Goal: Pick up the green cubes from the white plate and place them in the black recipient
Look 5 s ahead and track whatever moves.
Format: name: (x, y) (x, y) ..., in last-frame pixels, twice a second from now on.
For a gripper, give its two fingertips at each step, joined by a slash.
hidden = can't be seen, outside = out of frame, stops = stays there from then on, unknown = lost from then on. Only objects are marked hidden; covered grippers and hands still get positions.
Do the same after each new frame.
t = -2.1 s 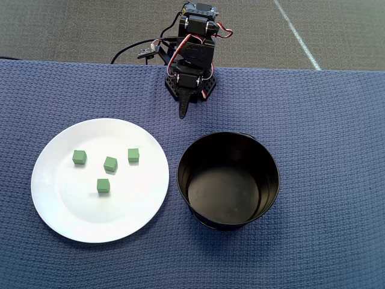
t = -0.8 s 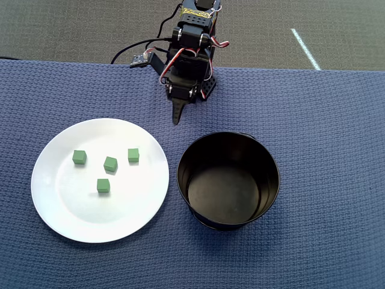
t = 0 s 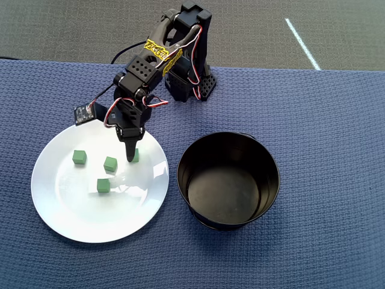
green cube: (134, 155) (134, 155) (133, 154) (128, 149) (150, 144) (215, 172) (235, 204) (235, 210) stops
gripper: (126, 143)/(128, 156) (124, 147)/(128, 160) (131, 148)/(133, 162) (129, 150)/(129, 152) (141, 134)/(140, 136) (222, 164)/(222, 166) (188, 146)/(190, 161) (127, 151)/(123, 165) (120, 155)/(116, 168) (114, 155)/(110, 166) (112, 157)/(112, 159)

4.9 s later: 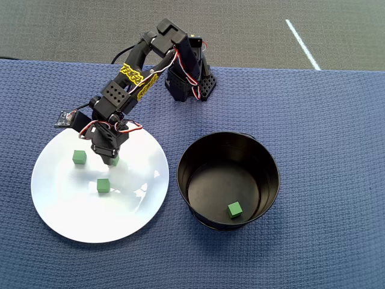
green cube: (112, 160) (108, 146) (218, 158) (221, 167) (223, 175) (225, 181) stops
green cube: (103, 185) (103, 185) (103, 185) (103, 185) (103, 185) (103, 185) (103, 185) (103, 185) (128, 184) (170, 183) (211, 181)
gripper: (114, 156)/(113, 158) (110, 145)/(108, 147) (218, 156)/(218, 157) (193, 147)/(194, 157) (100, 160)/(100, 161) (98, 174)/(96, 189) (104, 179)/(107, 193) (104, 182)/(106, 193) (101, 184)/(100, 186) (117, 149)/(116, 150) (216, 171)/(216, 173)

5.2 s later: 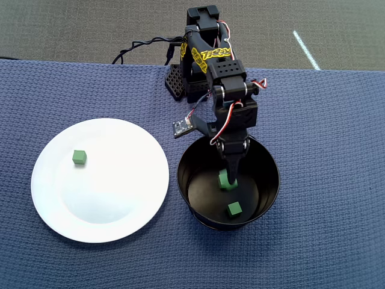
green cube: (228, 180) (223, 199) stops
green cube: (79, 157) (79, 157) (79, 157) (79, 157) (79, 157) (79, 157) (79, 154) (82, 145) (148, 136) (202, 161) (204, 178)
gripper: (228, 170)/(230, 178) (141, 145)/(140, 147) (101, 152)/(97, 157) (90, 150)/(87, 166) (87, 149)/(88, 165) (83, 150)/(83, 162) (76, 149)/(76, 152) (74, 145)/(73, 146) (136, 131)/(135, 133) (216, 148)/(217, 150) (212, 147)/(215, 158)

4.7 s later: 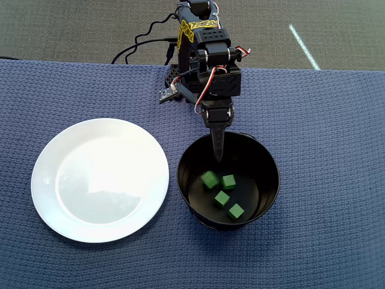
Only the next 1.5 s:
green cube: (209, 179) (201, 178) (197, 177) (197, 177)
gripper: (216, 149)/(218, 159) (206, 144)/(208, 155) (174, 116)/(173, 120) (172, 120)/(172, 120)

